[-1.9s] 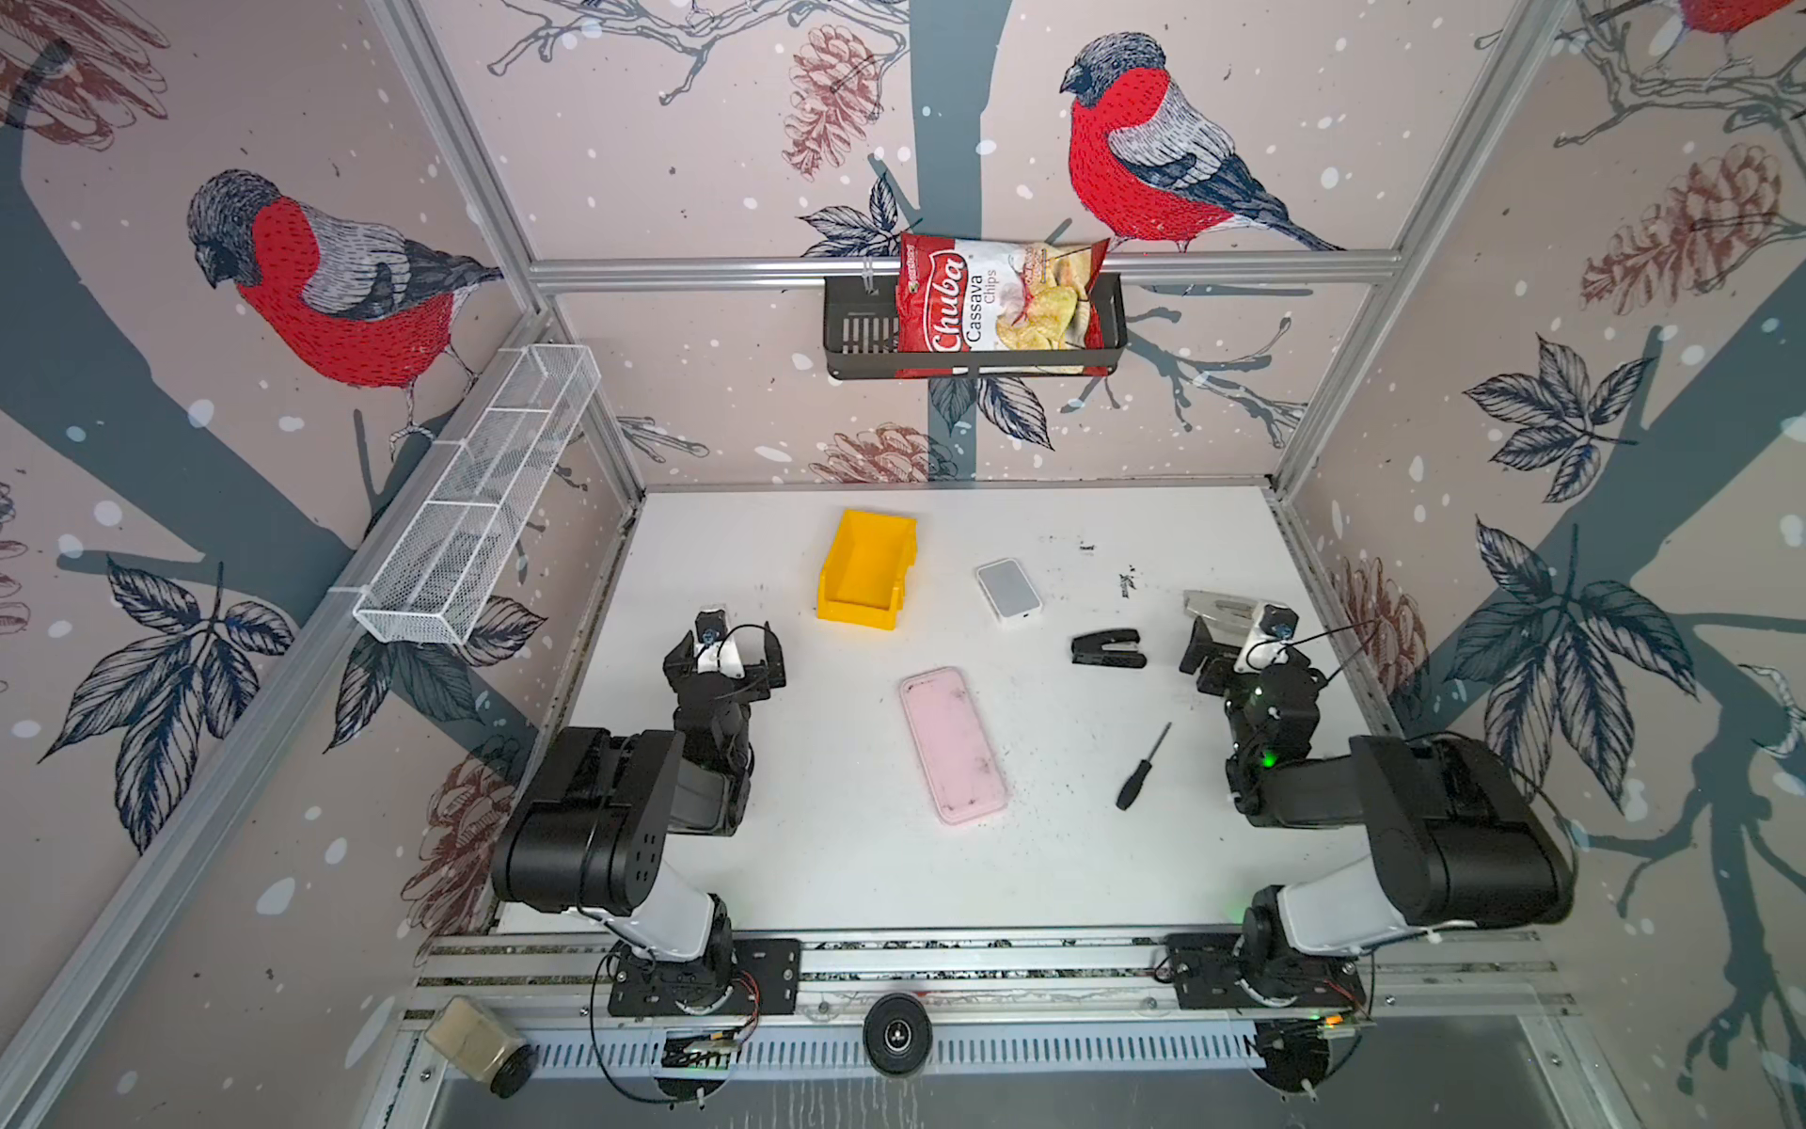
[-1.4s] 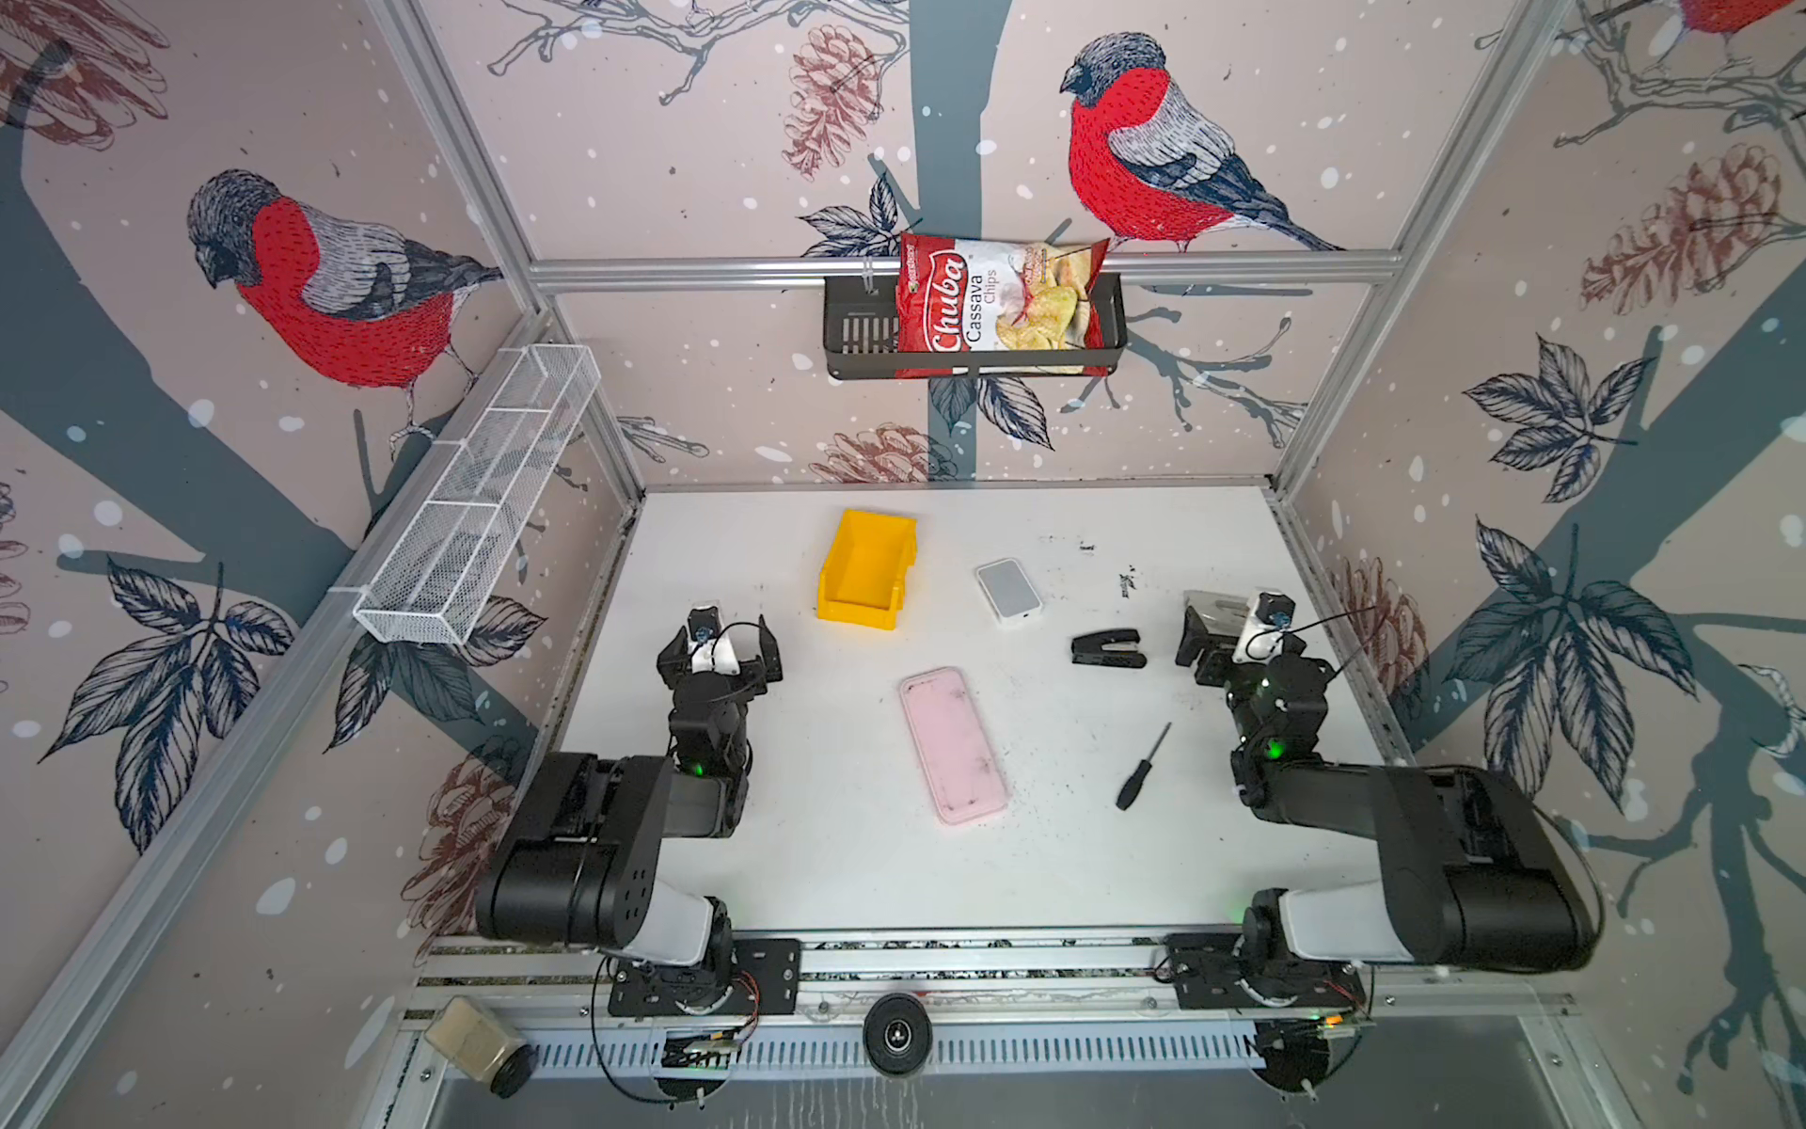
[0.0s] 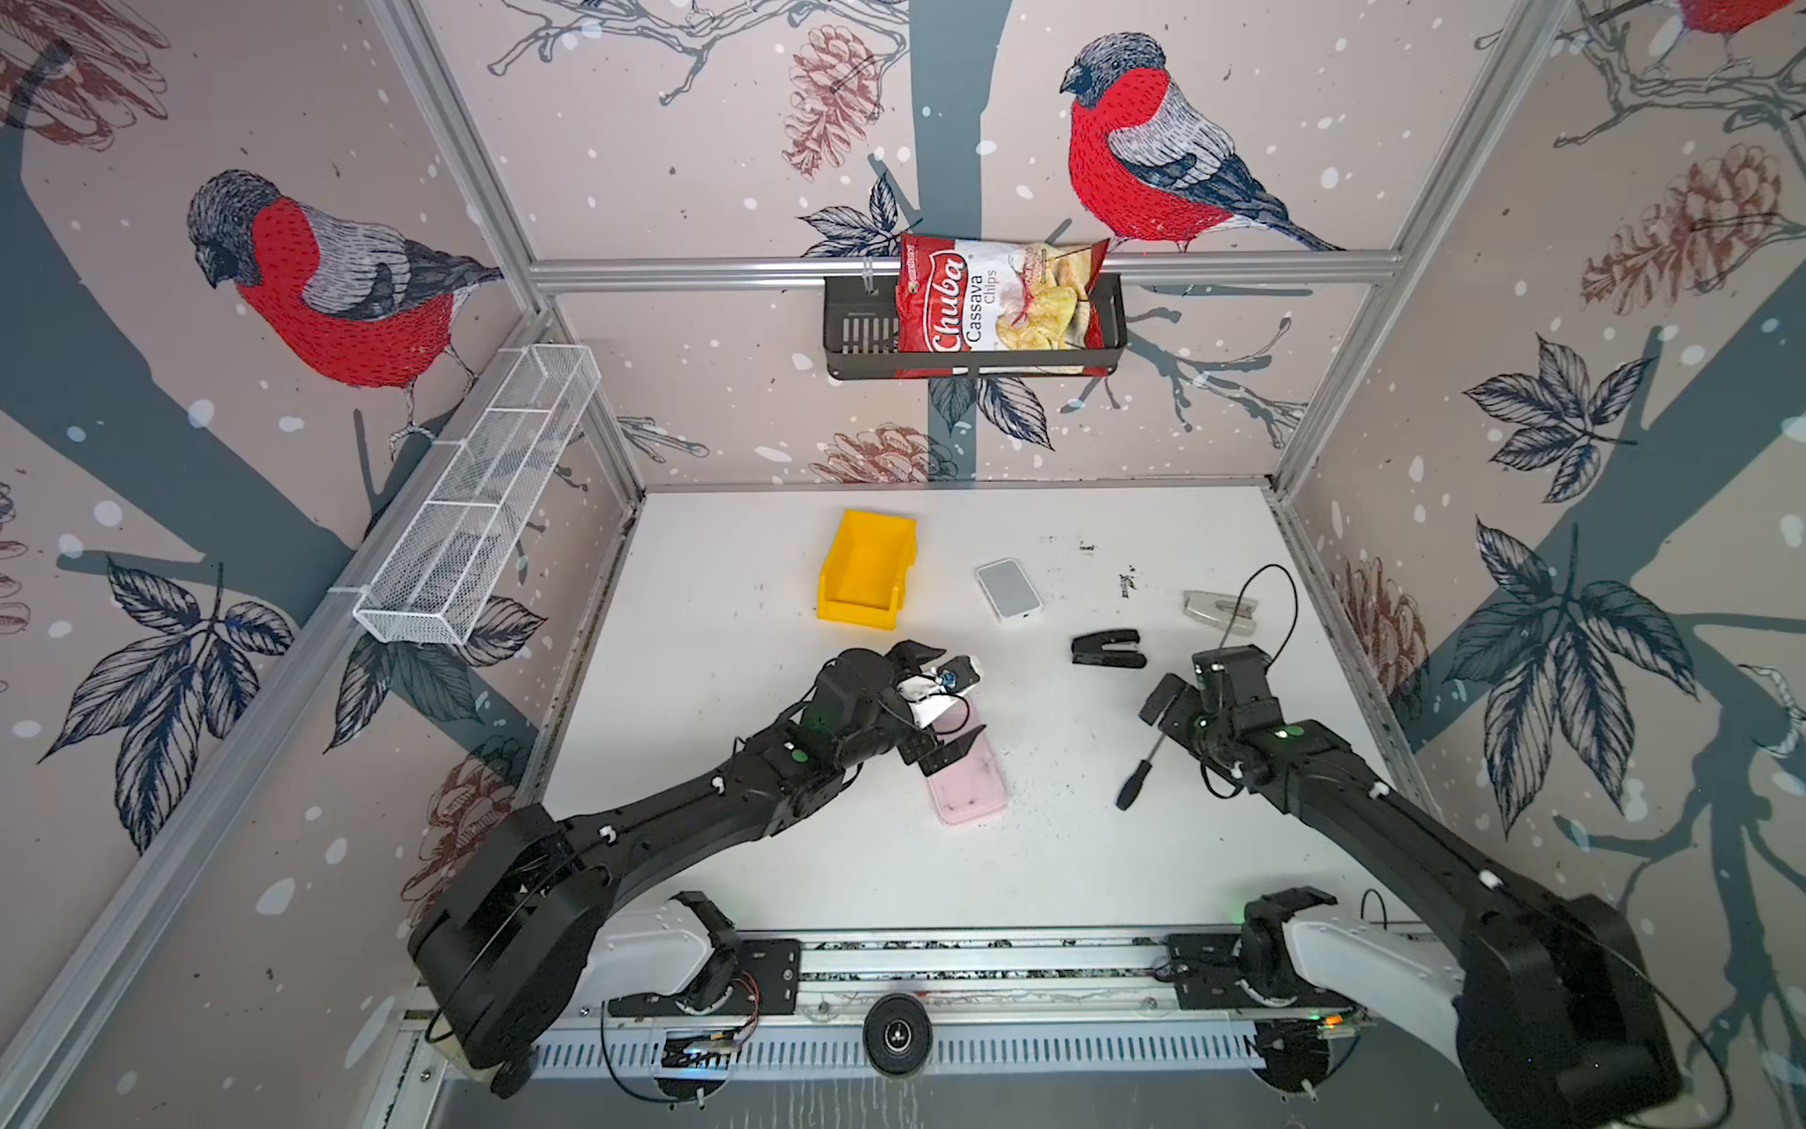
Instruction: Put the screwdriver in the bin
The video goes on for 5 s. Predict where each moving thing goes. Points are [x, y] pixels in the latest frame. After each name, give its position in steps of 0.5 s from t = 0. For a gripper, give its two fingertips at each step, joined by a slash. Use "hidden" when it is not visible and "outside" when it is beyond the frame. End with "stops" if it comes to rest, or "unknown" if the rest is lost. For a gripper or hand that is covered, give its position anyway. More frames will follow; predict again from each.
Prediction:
black-handled screwdriver: [1143, 765] [1143, 765] [1143, 765] [1138, 744] [1127, 693] [1113, 642] [1095, 603] [1087, 599] [1080, 596] [1078, 596] [1025, 576]
left gripper: [943, 652]/[985, 728] [962, 668]/[997, 750] [964, 672]/[998, 754] [972, 660]/[1006, 732] [996, 632]/[1030, 680] [1027, 611]/[1058, 638] [1068, 616]/[1089, 636] [1072, 608]/[1088, 627] [1075, 602]/[1087, 622] [1075, 608]/[1089, 626] [1025, 593]/[1038, 608]
right gripper: [1143, 717]/[1179, 739] [1140, 721]/[1178, 742] [1145, 726]/[1172, 740] [1148, 706]/[1160, 714] [1139, 643]/[1147, 658] [1125, 581]/[1132, 600] [1102, 537]/[1110, 554] [1096, 530]/[1103, 546] [1092, 526]/[1097, 540] [1090, 530]/[1095, 542] [1087, 536]/[1059, 562]

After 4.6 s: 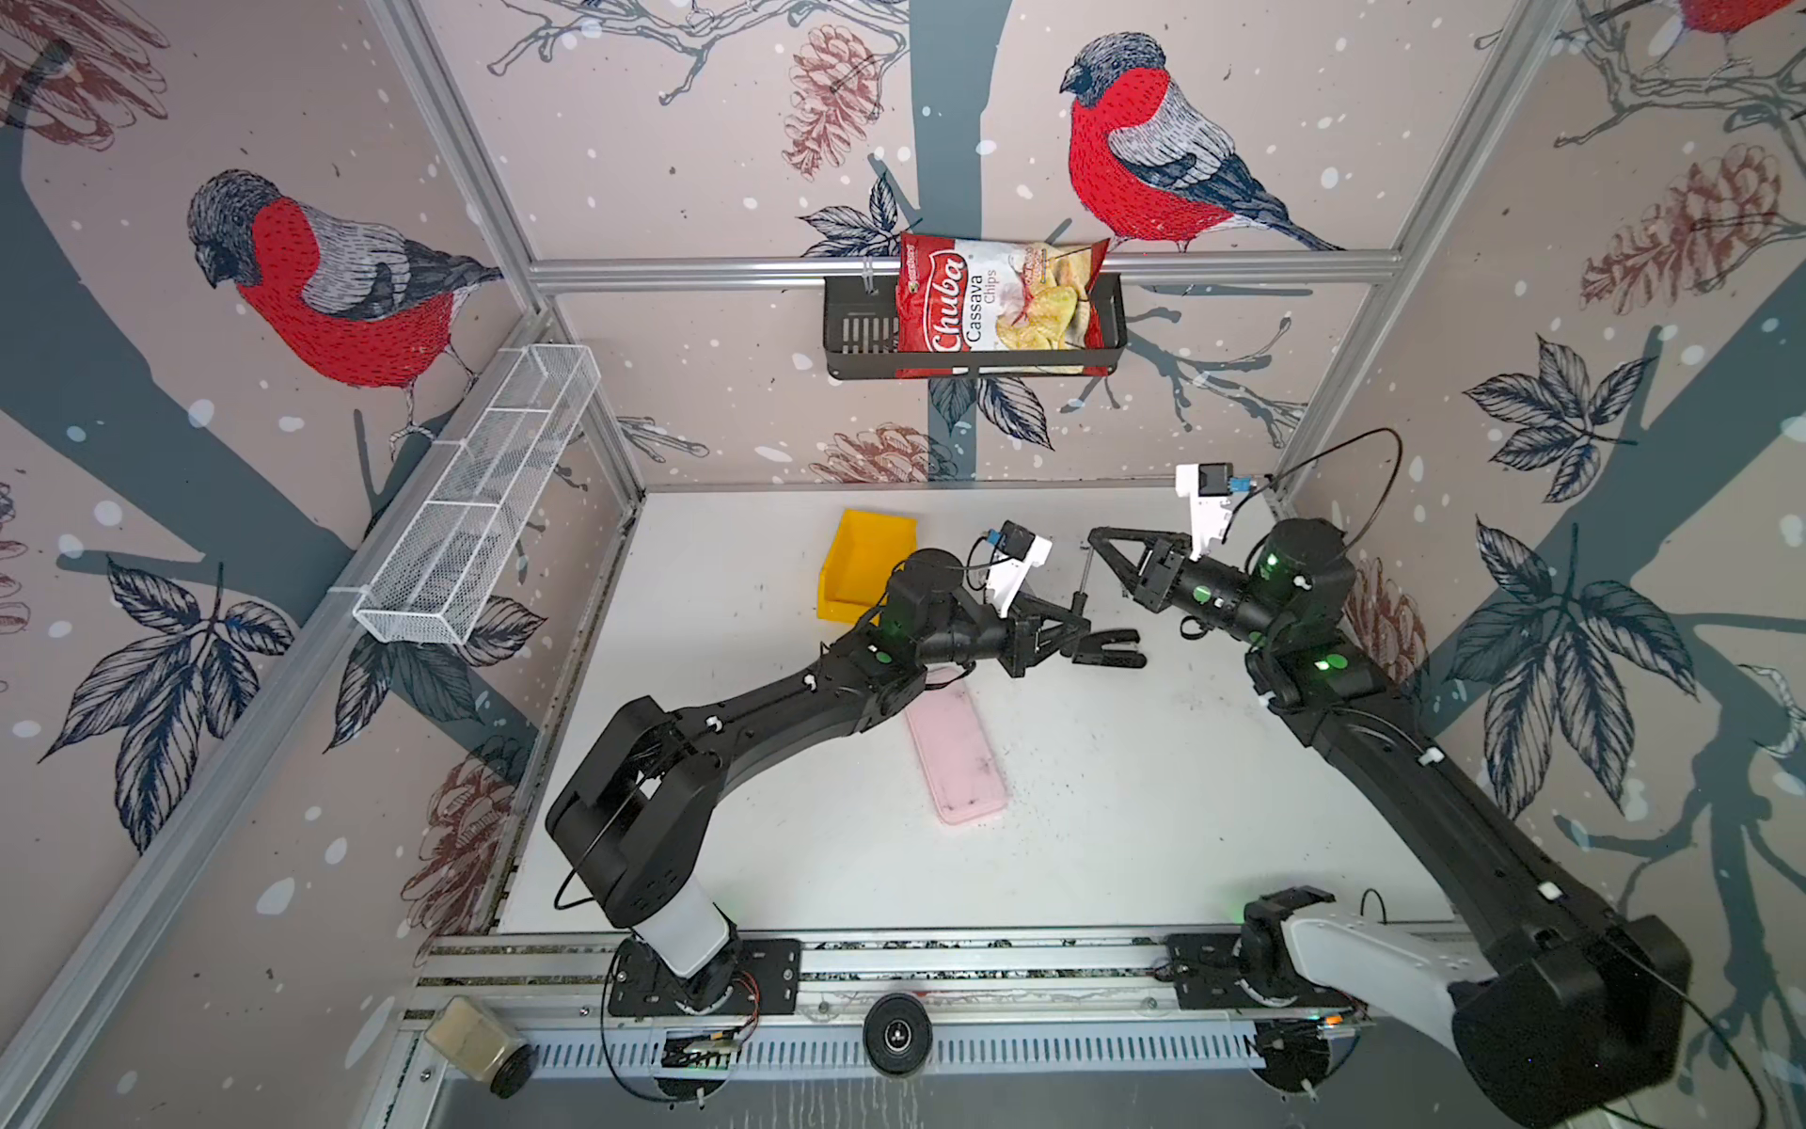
black-handled screwdriver: [1078, 596] [1009, 570] hidden hidden hidden [869, 576] stops
left gripper: [1075, 610]/[1089, 627] [1011, 589]/[1023, 602] [958, 584]/[972, 589] [911, 584]/[928, 581] [863, 584]/[883, 573] [858, 593]/[892, 581] [855, 584]/[898, 567] [858, 564]/[893, 541] [807, 585]/[852, 572] [745, 618]/[812, 611] [691, 646]/[776, 644]
right gripper: [1089, 531]/[1095, 542] [1085, 539]/[1050, 567] [1046, 566]/[1031, 604] [998, 596]/[1018, 644] [951, 627]/[1005, 683] [946, 632]/[999, 690] [947, 638]/[1000, 696] [981, 613]/[1024, 676] [1081, 584]/[1093, 647] [1156, 599]/[1181, 637] [1211, 629]/[1273, 632]

